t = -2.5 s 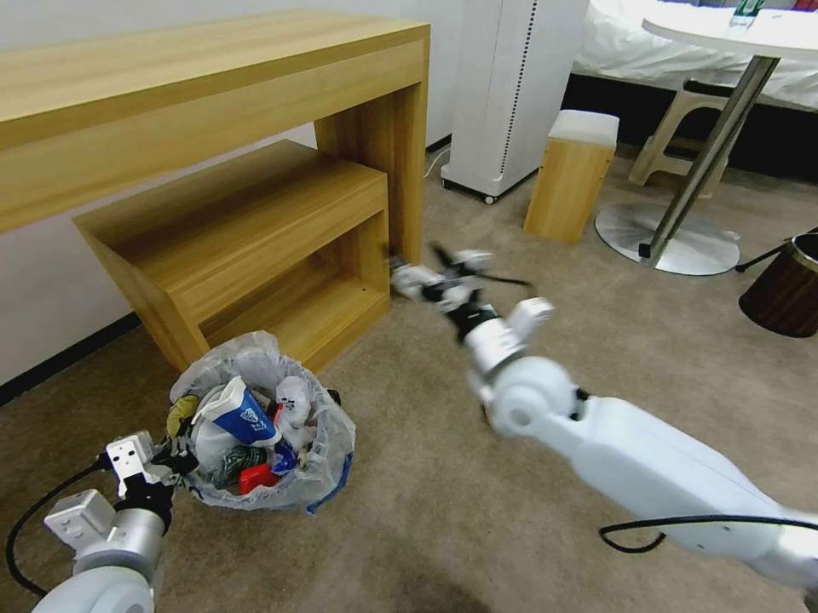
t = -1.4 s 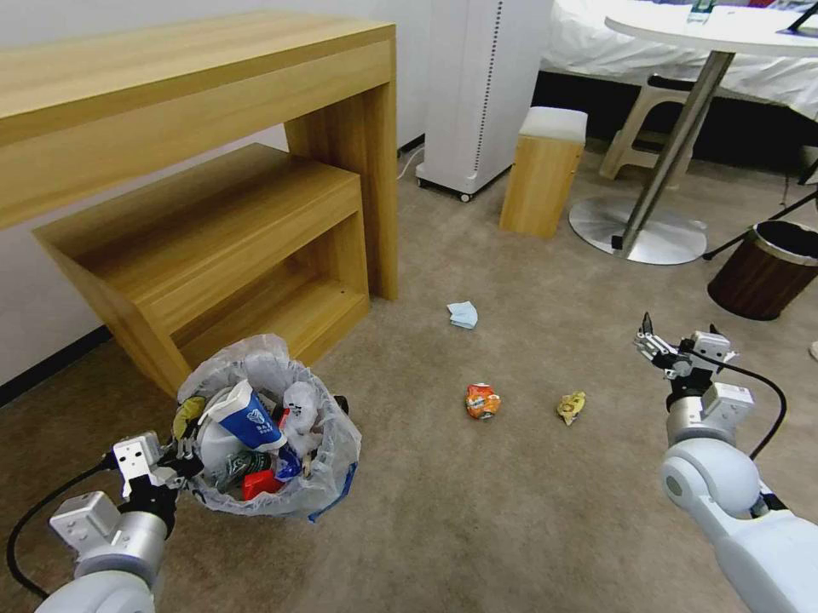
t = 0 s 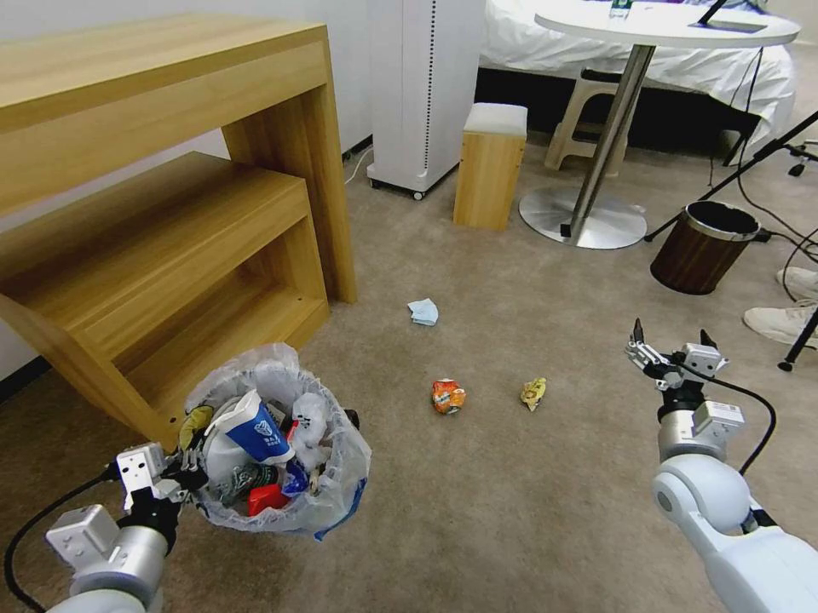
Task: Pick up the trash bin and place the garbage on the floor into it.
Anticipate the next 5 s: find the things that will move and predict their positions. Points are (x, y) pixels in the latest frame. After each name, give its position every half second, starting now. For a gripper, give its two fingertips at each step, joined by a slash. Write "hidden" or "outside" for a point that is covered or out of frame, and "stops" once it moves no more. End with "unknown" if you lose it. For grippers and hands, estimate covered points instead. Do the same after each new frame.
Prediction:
crushed orange soda can: (449, 396) (449, 396) (446, 396) (444, 407) (445, 430) (447, 440) stops
crumpled yellow wrapper: (533, 393) (533, 393) (530, 392) (530, 402) (537, 425) (539, 434) hidden hidden (539, 435) stops
light blue face mask: (423, 312) (423, 312) (421, 312) (418, 319) (417, 335) stops
robot's right gripper: (704, 333)/(639, 322) (704, 336)/(639, 325) (706, 340)/(641, 329) (705, 341)/(640, 330) (697, 345)/(633, 335) (684, 353)/(625, 341) (590, 352)/(550, 343) (524, 384)/(491, 380) (482, 418)/(452, 416) (474, 437)/(445, 434) (477, 445)/(449, 443)

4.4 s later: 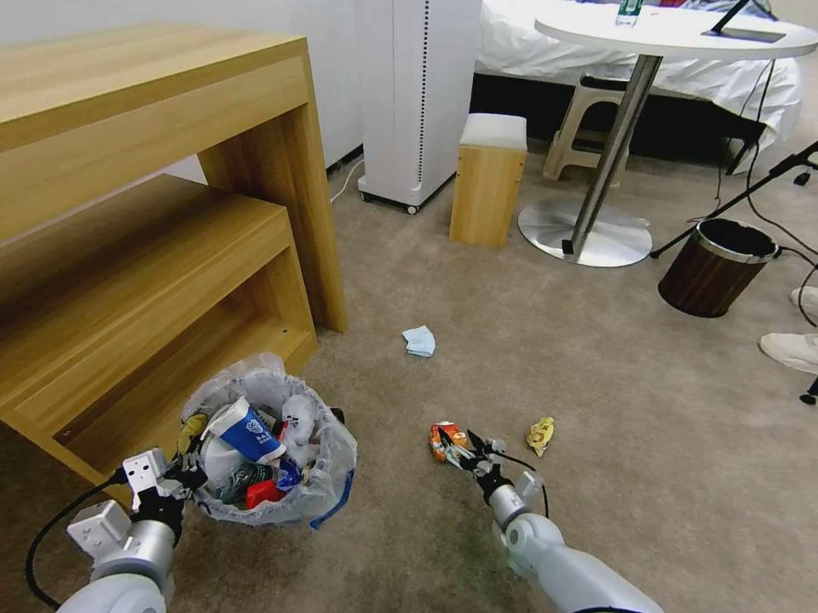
crushed orange soda can: (447, 441) (447, 441) (447, 441) (445, 443) (443, 424) (403, 378) (324, 373) (297, 400) (290, 412) (282, 423) (280, 462)
robot's right gripper: (469, 432)/(441, 430) (479, 444)/(451, 442) (470, 443)/(444, 442) (457, 438)/(444, 438) (452, 435)/(450, 435) (426, 353)/(426, 353) (327, 365)/(327, 366) (283, 401)/(283, 401) (278, 418)/(277, 419) (301, 404)/(284, 426) (321, 366)/(288, 403)

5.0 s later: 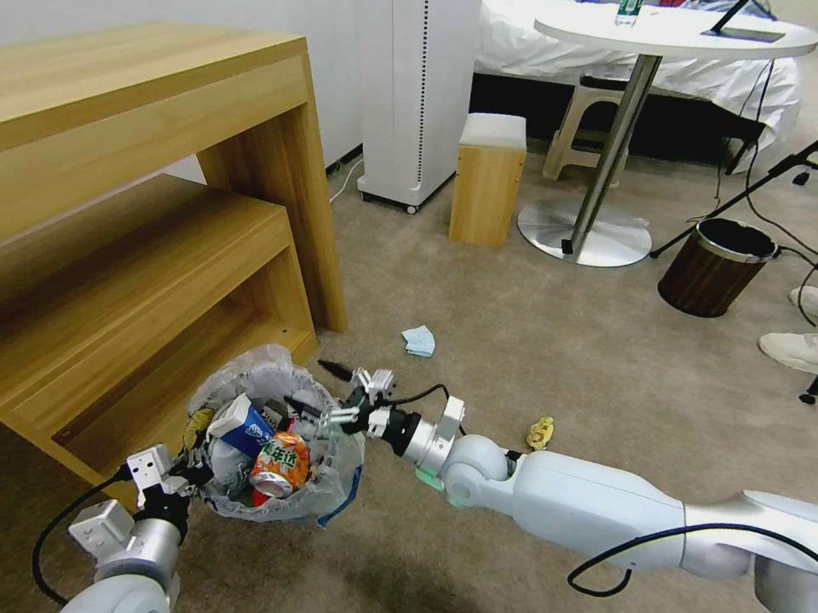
crushed orange soda can: (280, 465) (285, 464) (289, 462) stops
crumpled yellow wrapper: (539, 435) (539, 435) (539, 435) (539, 435) (539, 435) (539, 435) (539, 435) (540, 434) (538, 430) (454, 387) (357, 339)
robot's right gripper: (323, 362)/(290, 398) (427, 287)/(388, 279) (548, 340)/(514, 315) (613, 425)/(574, 397) (583, 413)/(545, 395) (570, 427)/(535, 412) (543, 434)/(513, 424) (539, 441)/(524, 436) (534, 438)/(534, 438) (482, 349)/(481, 349) (360, 352)/(360, 352)

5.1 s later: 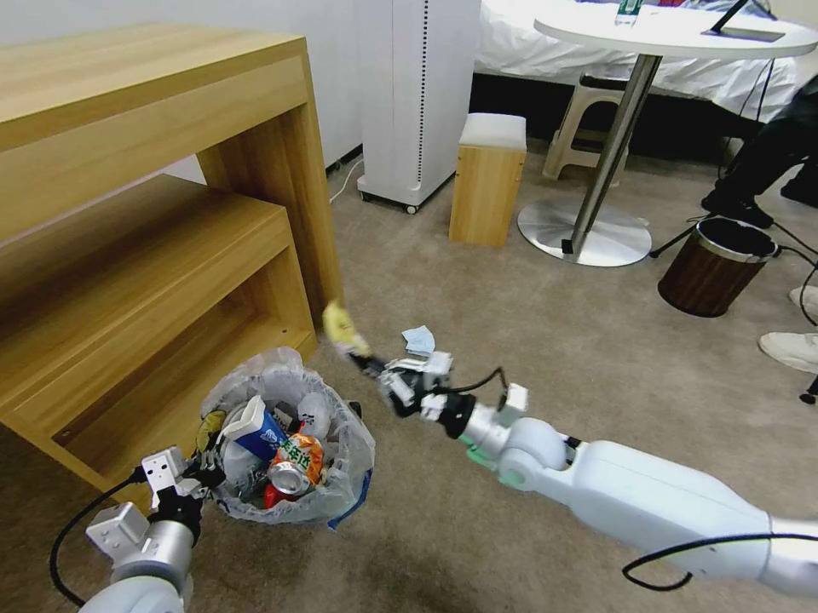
crumpled yellow wrapper: (344, 332) (294, 382) (308, 397) (303, 406) (301, 414) (299, 422) stops
robot's right gripper: (352, 355)/(352, 356) (308, 406)/(308, 406) (319, 419)/(319, 419) (313, 428)/(313, 428) (320, 420)/(308, 440) (360, 326)/(323, 351) (484, 267)/(443, 266) (612, 272)/(565, 265) (670, 294)/(610, 287) (692, 317)/(629, 306) (682, 312)/(619, 303)

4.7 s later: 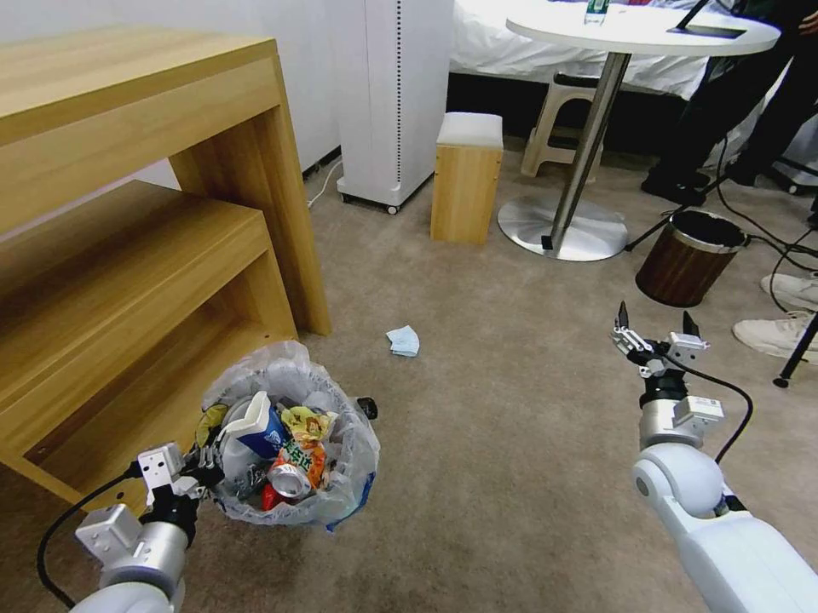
light blue face mask: (403, 341) (402, 343) (401, 353) (401, 368) (401, 385) (402, 399) (402, 407) stops
robot's right gripper: (687, 314)/(624, 304) (679, 311)/(618, 303) (673, 312)/(612, 305) (667, 311)/(606, 305) (662, 309)/(602, 304) (651, 303)/(592, 300) (645, 302)/(587, 300) (636, 303)/(580, 302) (568, 321)/(522, 327) (493, 362)/(462, 386) (500, 387)/(473, 413)

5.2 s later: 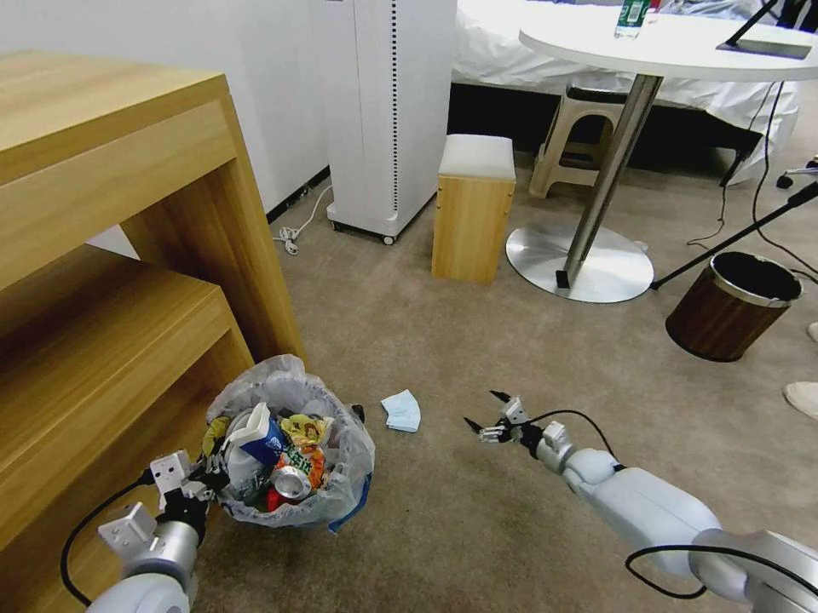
light blue face mask: (401, 411) (401, 411) (401, 411) (401, 411) (401, 411) (401, 411) (401, 411) (402, 411) (406, 411) (414, 408) (423, 368)
robot's right gripper: (487, 392)/(461, 419) (448, 391)/(424, 420) (442, 392)/(421, 421) (435, 393)/(415, 421) (424, 406)/(405, 435) (424, 410)/(407, 439) (430, 408)/(415, 432) (423, 404)/(409, 425) (423, 415)/(419, 421) (428, 418)/(427, 419) (448, 357)/(448, 357)

